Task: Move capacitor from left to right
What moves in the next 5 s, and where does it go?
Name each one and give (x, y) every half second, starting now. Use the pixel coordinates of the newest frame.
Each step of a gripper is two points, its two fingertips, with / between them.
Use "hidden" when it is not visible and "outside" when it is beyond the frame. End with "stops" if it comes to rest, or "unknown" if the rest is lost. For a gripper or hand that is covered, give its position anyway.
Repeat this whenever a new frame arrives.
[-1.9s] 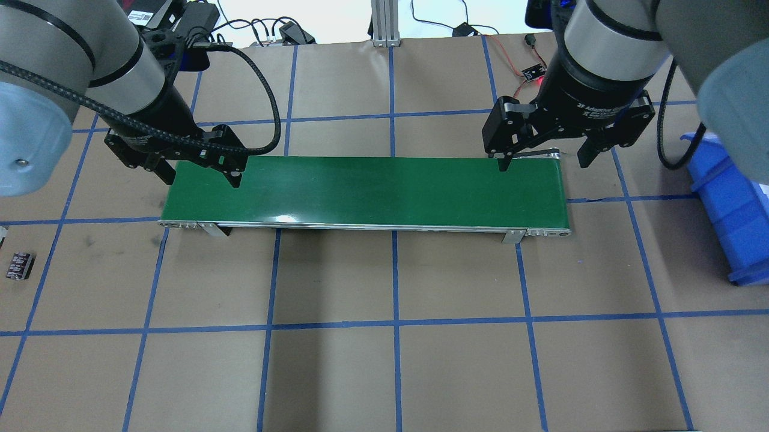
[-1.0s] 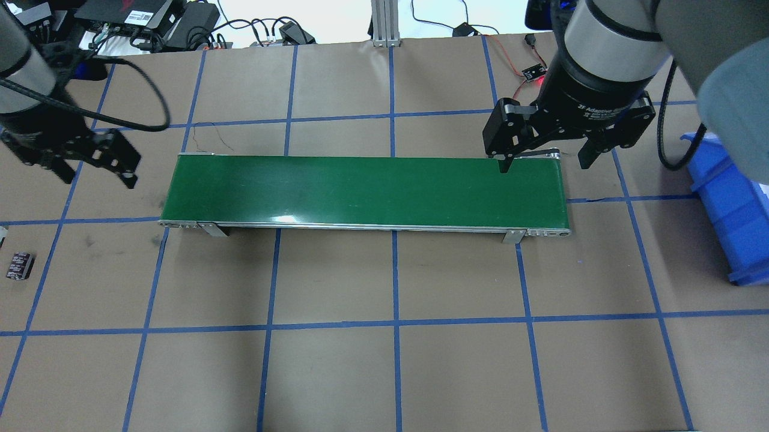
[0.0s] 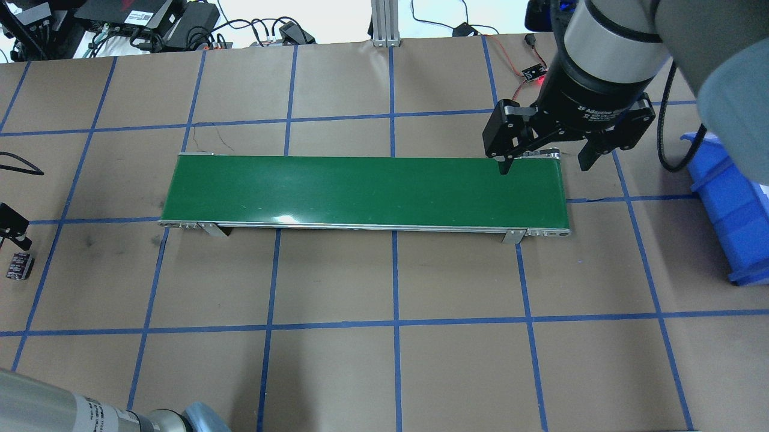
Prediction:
small black capacitor: (20, 266) (20, 266) (20, 266) (20, 266) (20, 266) (20, 266) (21, 247) (45, 218) (138, 177) (185, 162) (189, 174)
robot's left gripper: outside/(26, 247) outside/(29, 264) outside/(30, 267) outside/(33, 268) outside/(42, 270) (5, 273)/(35, 274) (10, 272)/(24, 272) (35, 214)/(50, 216) (156, 160)/(171, 162) (187, 169)/(200, 172) (180, 179)/(193, 183)

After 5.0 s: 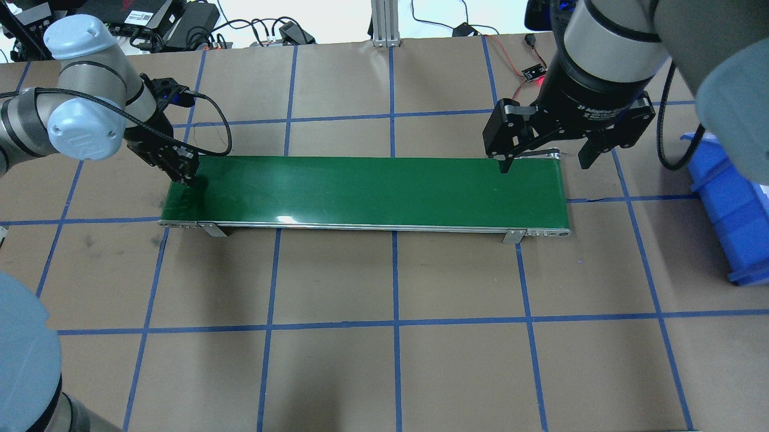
small black capacitor: (189, 174) (192, 178) (196, 181) (219, 181) (242, 181) (261, 182) (280, 182) (299, 182) (320, 182) (339, 182) (358, 182)
robot's left gripper: (180, 179)/(193, 183) (179, 186)/(194, 189) (145, 173)/(190, 177) (103, 169)/(157, 175) (61, 176)/(125, 182) (30, 191)/(100, 199) (45, 199)/(115, 201) (47, 209)/(118, 208) (46, 210)/(117, 209) (46, 217)/(118, 216) (37, 216)/(110, 217)
robot's right gripper: (505, 166)/(578, 163) (506, 165)/(579, 161) (507, 165)/(580, 160) (507, 164)/(580, 159) (495, 151)/(563, 148) (481, 161)/(534, 158) (475, 175)/(523, 175) (475, 174)/(521, 174) stops

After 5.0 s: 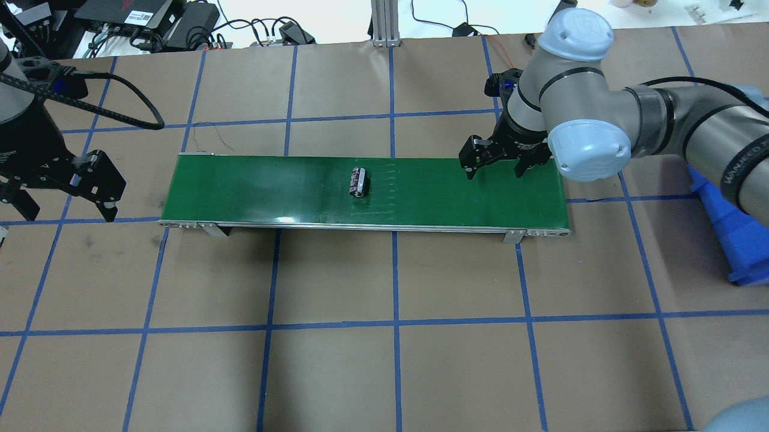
small black capacitor: (358, 182) (377, 182) (398, 183) (419, 184) (441, 184) (461, 184) (480, 184) (527, 160) (642, 130) (709, 115) hidden
robot's left gripper: (37, 216)/(110, 217) (35, 214)/(108, 215) (38, 213)/(110, 213) (39, 213)/(111, 213) (38, 208)/(110, 208) (37, 207)/(109, 208) (37, 207)/(108, 208) (37, 207)/(108, 208) (37, 206)/(108, 207) (41, 197)/(112, 198) (42, 189)/(112, 189)
robot's right gripper: (471, 174)/(515, 173) (470, 173)/(514, 173) (465, 169)/(510, 174) (441, 174)/(486, 182) (434, 177)/(478, 184) (443, 180)/(487, 185) (462, 187)/(494, 186) (510, 168)/(527, 167) (605, 126)/(624, 122) outside outside

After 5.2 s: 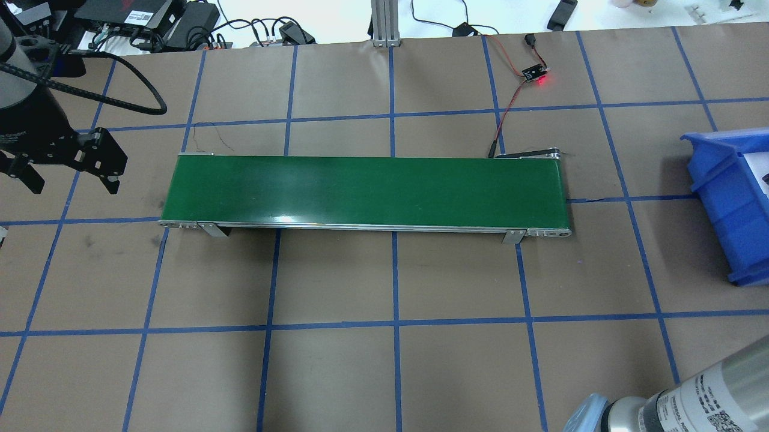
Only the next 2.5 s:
robot's left gripper: (43, 188)/(113, 189) (45, 191)/(115, 191) (50, 191)/(118, 191) (53, 192)/(121, 191) (74, 191)/(139, 183) (75, 190)/(140, 182)
robot's right gripper: outside outside outside (674, 130)/(735, 120) (554, 148)/(621, 141) (539, 152)/(606, 144)

